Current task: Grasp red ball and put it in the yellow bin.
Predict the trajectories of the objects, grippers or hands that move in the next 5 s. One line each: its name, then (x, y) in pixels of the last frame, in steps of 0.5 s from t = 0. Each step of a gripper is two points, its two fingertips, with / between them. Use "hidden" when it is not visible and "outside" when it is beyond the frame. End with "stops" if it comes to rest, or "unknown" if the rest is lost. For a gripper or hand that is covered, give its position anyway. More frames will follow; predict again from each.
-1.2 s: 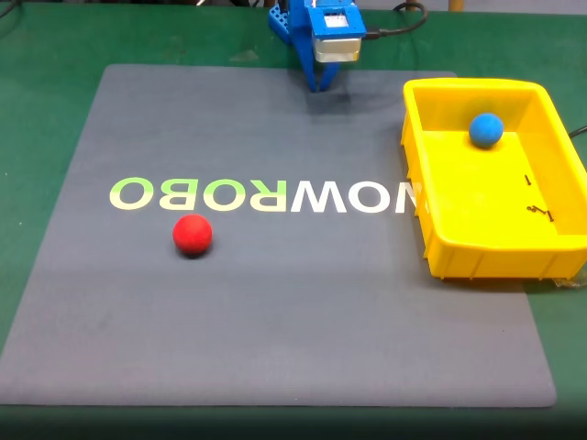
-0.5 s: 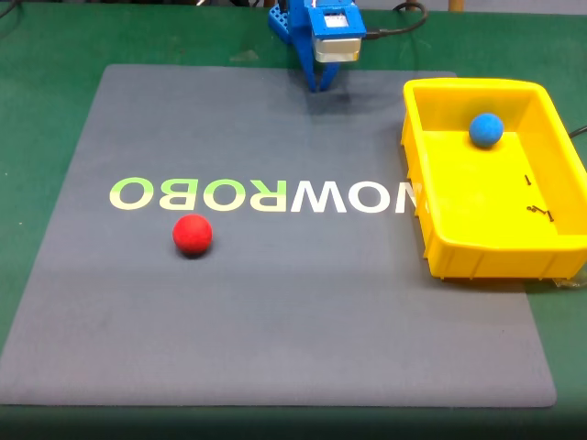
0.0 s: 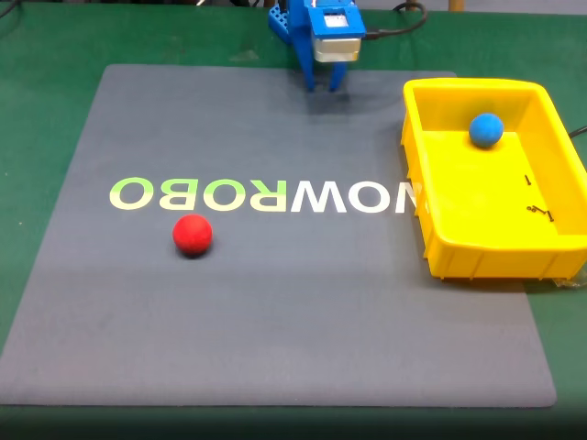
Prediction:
red ball: (193, 234) (193, 234) (193, 234) (193, 234) (193, 234) (191, 234) (187, 234) (182, 235) (199, 171) (286, 116) (409, 95)
blue gripper: (311, 91)/(332, 90) (302, 90)/(355, 85) (255, 45)/(324, 55) (217, 116)/(288, 126) (185, 171)/(254, 186) (165, 203)/(228, 221) (165, 222)/(215, 236) (165, 242)/(202, 251) (179, 189)/(216, 197) (265, 136)/(305, 141) (392, 116)/(432, 113)

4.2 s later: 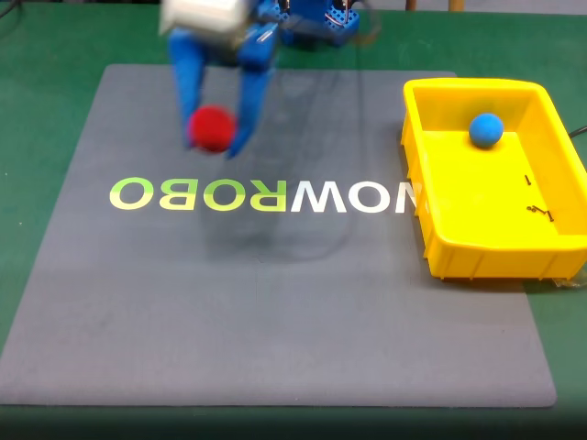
red ball: (212, 128) (335, 108) (459, 87) (529, 88) (518, 123) (507, 158) (504, 165) stops
blue gripper: (189, 148)/(229, 158) (316, 128)/(356, 129) (442, 108)/(483, 101) (518, 96)/(559, 84) outside outside (312, 72)/(325, 71) (308, 94)/(317, 94) stops

